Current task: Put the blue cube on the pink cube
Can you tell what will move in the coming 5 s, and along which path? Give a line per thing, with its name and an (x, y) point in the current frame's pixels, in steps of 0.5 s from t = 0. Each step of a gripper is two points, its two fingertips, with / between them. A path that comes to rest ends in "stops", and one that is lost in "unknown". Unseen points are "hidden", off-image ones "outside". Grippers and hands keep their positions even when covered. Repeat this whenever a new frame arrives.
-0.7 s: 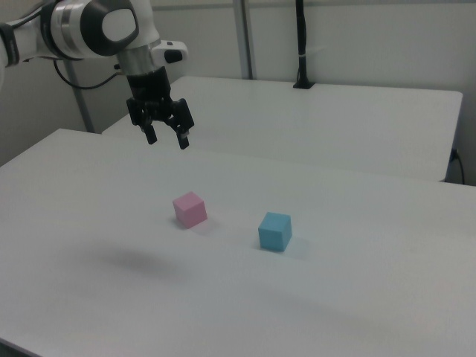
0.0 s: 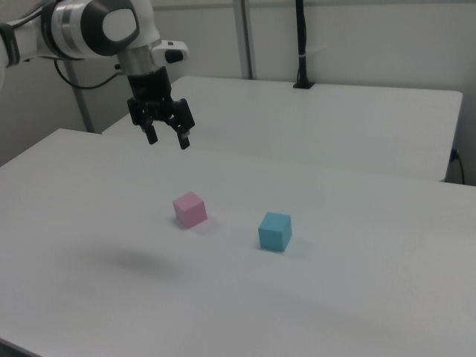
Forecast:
blue cube: (275, 231) (275, 231) (275, 231) (275, 231) (275, 231) (276, 232) (261, 221) (219, 189) (200, 189) (184, 192) (184, 192)
gripper: (185, 148)/(155, 143) (185, 147)/(155, 144) (206, 159)/(174, 156) (253, 185)/(222, 181) (277, 215)/(248, 210) (293, 230)/(262, 225) (284, 230)/(266, 227) (230, 192)/(212, 189) (196, 190)/(179, 188) (200, 188)/(172, 184) (183, 159)/(154, 154)

